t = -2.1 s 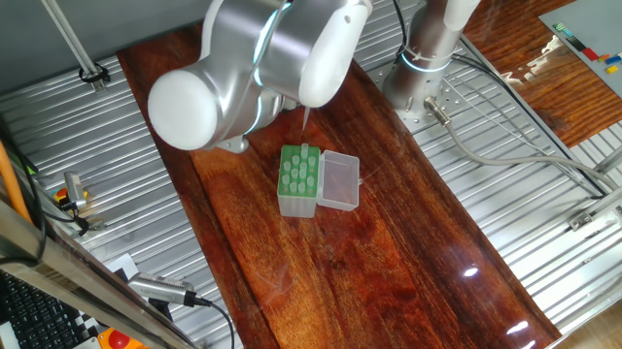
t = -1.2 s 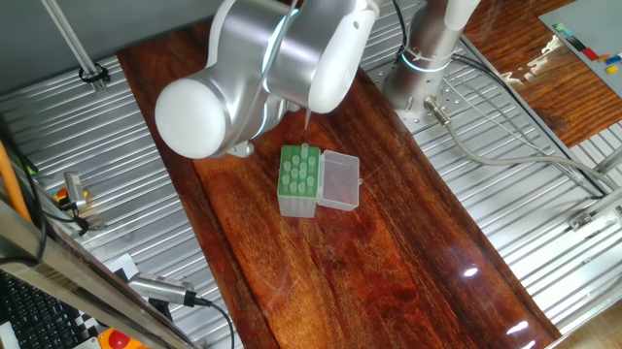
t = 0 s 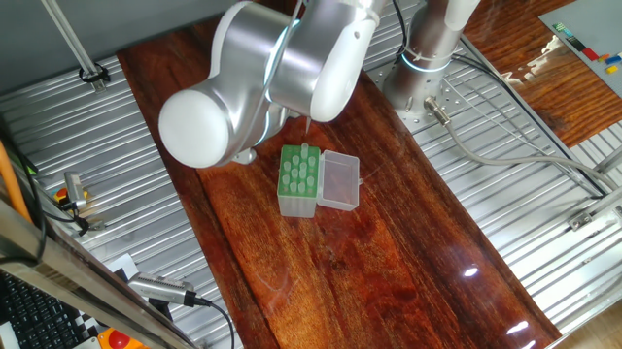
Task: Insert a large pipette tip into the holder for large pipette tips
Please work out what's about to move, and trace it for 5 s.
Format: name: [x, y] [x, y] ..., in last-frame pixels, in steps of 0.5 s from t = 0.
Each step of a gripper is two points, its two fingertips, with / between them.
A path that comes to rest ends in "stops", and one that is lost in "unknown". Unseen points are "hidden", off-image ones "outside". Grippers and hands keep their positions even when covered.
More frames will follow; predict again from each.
large clear pipette tip: [311, 103] [312, 100] [309, 95] [307, 89] [309, 94] stops

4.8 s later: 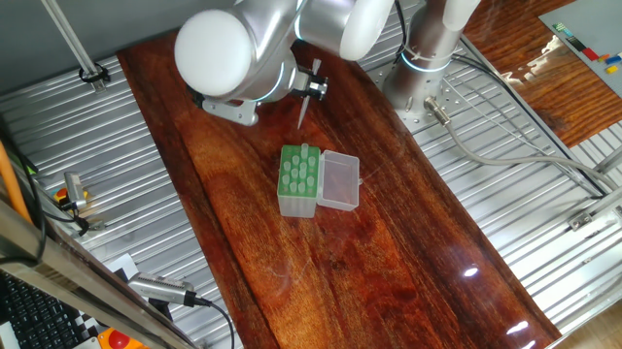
large clear pipette tip: [308, 93] [303, 100] [298, 107] [295, 111] [295, 111] [295, 111] [293, 120] [290, 129] [289, 139] [288, 150] [287, 160]
gripper: [311, 84]/[308, 83] [310, 88]/[307, 87] [304, 94]/[301, 93] [298, 103]/[295, 102] [297, 103]/[294, 102] [298, 102]/[295, 101] [294, 108]/[291, 107] [292, 110]/[289, 110] [292, 112]/[289, 112] [293, 116]/[290, 116] [293, 118]/[290, 117]

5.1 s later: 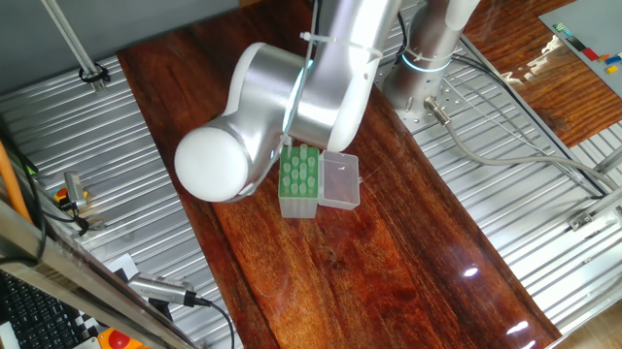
large clear pipette tip: [286, 162] [286, 160] [290, 131] stops
gripper: [293, 118]/[290, 118] [295, 119]/[288, 118] [300, 114]/[283, 111] [300, 104]/[283, 101] [301, 98]/[285, 95] [301, 99]/[285, 94] [301, 99]/[285, 95] [299, 97]/[283, 93] [297, 95]/[281, 91] [302, 95]/[287, 91] [302, 96]/[286, 92]

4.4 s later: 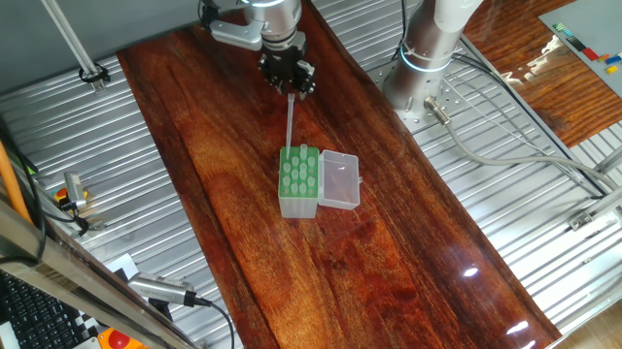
gripper: [301, 95]/[285, 91] [303, 95]/[287, 92] [302, 96]/[286, 92] [294, 96]/[288, 95] [290, 95]/[286, 95] [287, 95]/[283, 94] [288, 98]/[284, 97] [287, 102]/[283, 101] [287, 104]/[279, 102] [289, 102]/[281, 99] [298, 96]/[290, 94]

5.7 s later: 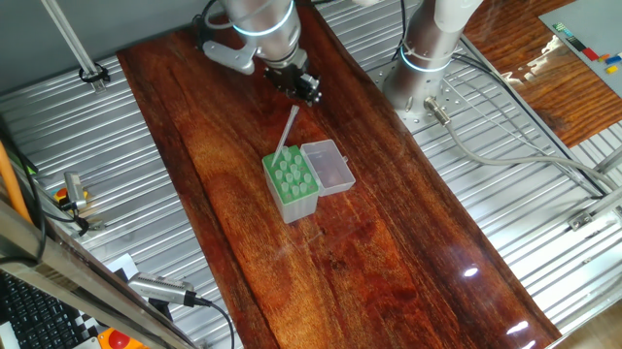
gripper: [308, 100]/[293, 94] [303, 106]/[288, 100] [305, 111]/[290, 105] [305, 111]/[290, 105] [301, 110]/[293, 107] [301, 109]/[293, 106] [301, 109]/[293, 105] [300, 108]/[293, 105] [298, 107]/[294, 106] stops

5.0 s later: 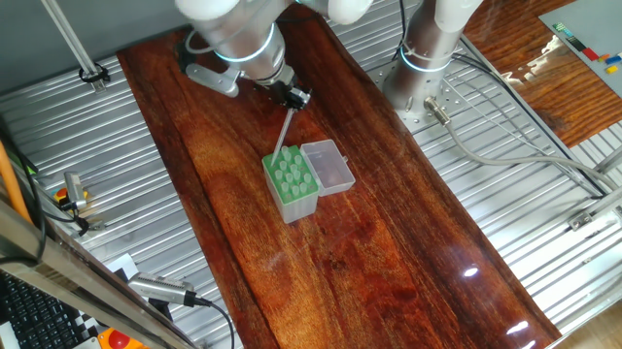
large clear pipette tip: [283, 134] [280, 137] [279, 140] [278, 144] [277, 147] [276, 151] [275, 154] [275, 157] [272, 164] [275, 178] [275, 178]
gripper: [295, 106]/[291, 104] [291, 108]/[287, 107] [291, 112]/[288, 111] [289, 114]/[285, 112] [287, 114]/[284, 113] [286, 116]/[283, 114] [286, 117]/[282, 115] [286, 117]/[281, 116] [283, 121]/[279, 119] [282, 122]/[278, 120] [288, 123]/[271, 118]

